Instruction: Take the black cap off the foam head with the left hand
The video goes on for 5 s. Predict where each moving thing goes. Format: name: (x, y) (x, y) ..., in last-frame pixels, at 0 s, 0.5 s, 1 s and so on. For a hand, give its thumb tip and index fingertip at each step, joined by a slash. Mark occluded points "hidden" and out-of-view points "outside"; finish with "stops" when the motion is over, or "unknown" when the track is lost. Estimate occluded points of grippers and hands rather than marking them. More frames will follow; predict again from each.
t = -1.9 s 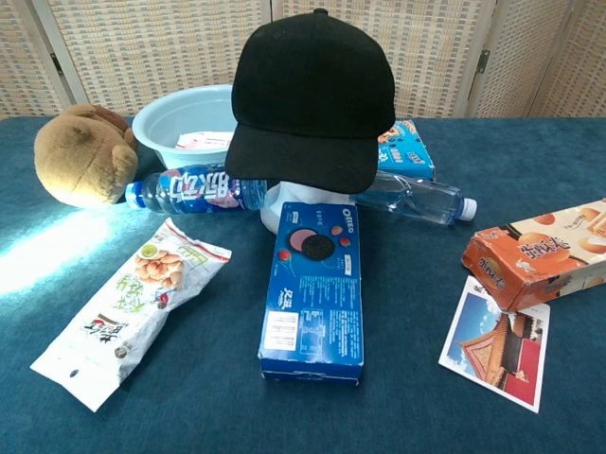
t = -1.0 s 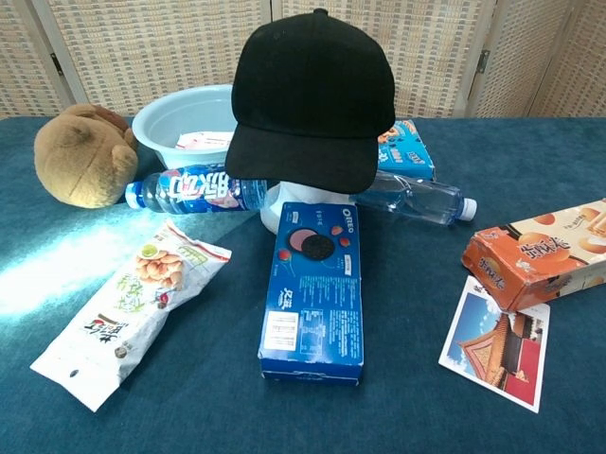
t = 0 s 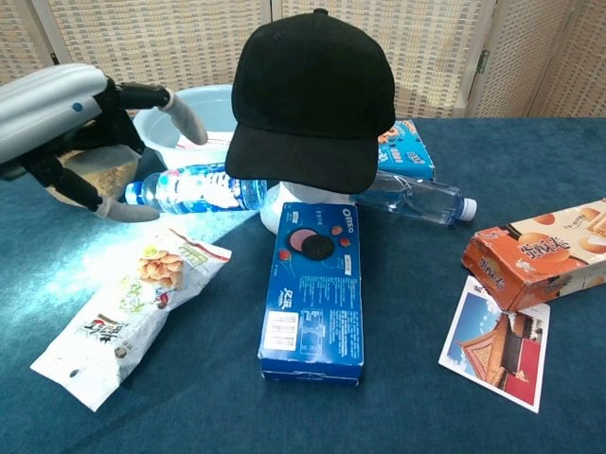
black baseball cap: (311, 102) (311, 102) (311, 102) (311, 102) (311, 100) (309, 88) (313, 63) (327, 48) (322, 34) (298, 23) (234, 12)
left robot hand: (156, 215)/(203, 141) (214, 207)/(253, 139) (244, 198)/(274, 136) (267, 191)/(289, 137) (280, 176)/(295, 139) (285, 140)/(294, 124) (303, 82)/(306, 71) (336, 22)/(326, 4) outside outside outside

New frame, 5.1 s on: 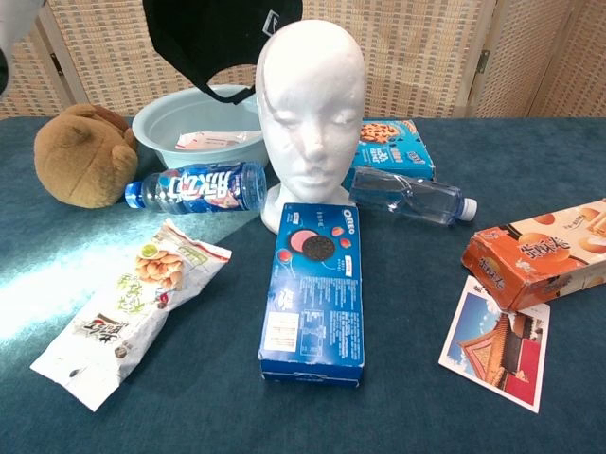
black baseball cap: (221, 9) (140, 25) (81, 70) (57, 83) (58, 91) (54, 131) (62, 154) (66, 171) (52, 190) (38, 203) (35, 205)
brown plush toy: (86, 156) (86, 156) (83, 157) (70, 160) (71, 160) (71, 160) (73, 159) (76, 158) (69, 157) (63, 157) (62, 157)
left robot hand: outside outside outside outside outside outside (18, 145)/(26, 133) (13, 202)/(27, 201) (5, 229)/(29, 206) outside outside

